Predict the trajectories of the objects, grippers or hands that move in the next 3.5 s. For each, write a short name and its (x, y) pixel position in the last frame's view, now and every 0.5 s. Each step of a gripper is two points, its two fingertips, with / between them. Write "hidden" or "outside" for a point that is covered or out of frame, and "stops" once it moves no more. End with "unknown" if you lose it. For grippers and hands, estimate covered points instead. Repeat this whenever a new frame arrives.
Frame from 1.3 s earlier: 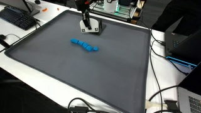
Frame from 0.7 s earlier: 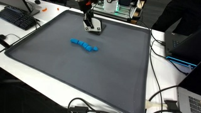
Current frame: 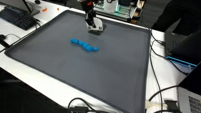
gripper: (95, 28)/(95, 28) (94, 29)/(94, 29) (95, 30)/(94, 31) (95, 30)/(94, 31) (96, 24)/(93, 29) (93, 16)/(92, 22) (88, 10)/(91, 16) (85, 9)/(93, 13)

